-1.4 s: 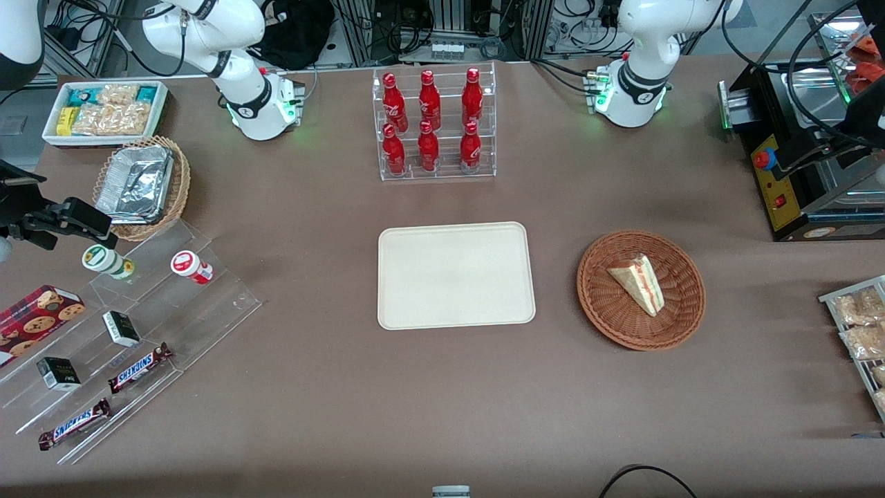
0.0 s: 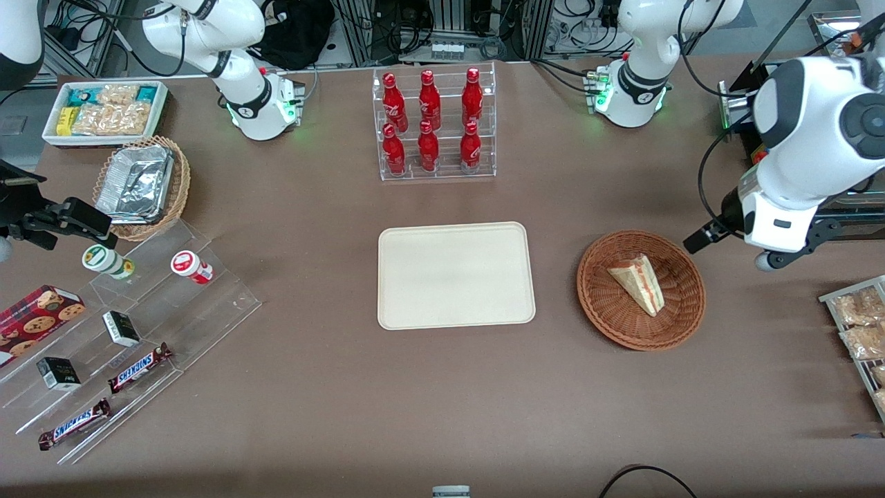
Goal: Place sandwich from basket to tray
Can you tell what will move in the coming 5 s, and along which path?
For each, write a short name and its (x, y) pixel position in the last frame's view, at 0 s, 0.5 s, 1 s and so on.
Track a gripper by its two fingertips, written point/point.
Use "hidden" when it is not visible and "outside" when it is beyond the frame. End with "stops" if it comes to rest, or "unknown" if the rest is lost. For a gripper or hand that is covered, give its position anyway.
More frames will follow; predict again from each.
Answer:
triangular sandwich: (637, 284) (637, 284) (637, 284) (637, 284) (639, 286) (640, 282) (582, 269) (488, 265) (468, 270) (452, 274) (452, 274)
gripper: (690, 248)/(727, 225) (654, 276)/(681, 250) (634, 269)/(659, 243) (627, 275)/(651, 250) (625, 277)/(640, 262) (646, 270)/(653, 263) (565, 236)/(572, 233) (463, 231)/(468, 230) (448, 252)/(453, 251) (448, 255)/(455, 253) (432, 258)/(465, 252)

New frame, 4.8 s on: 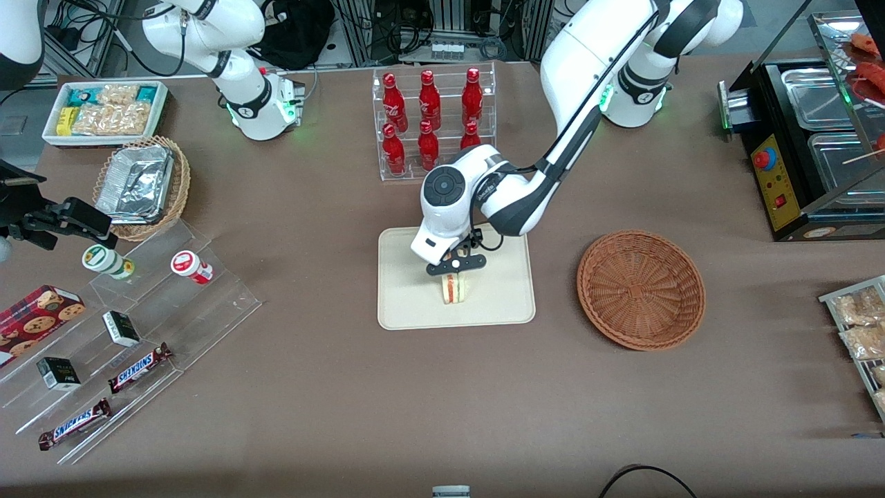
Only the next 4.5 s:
gripper: (441, 256)/(463, 252) (429, 254)/(468, 246) (505, 264)/(550, 245) (607, 256)/(654, 234) (712, 212)/(768, 200) (772, 208)/(829, 196) (772, 229)/(830, 218) (777, 232)/(835, 220) (770, 216)/(827, 204) (780, 211)/(837, 199)

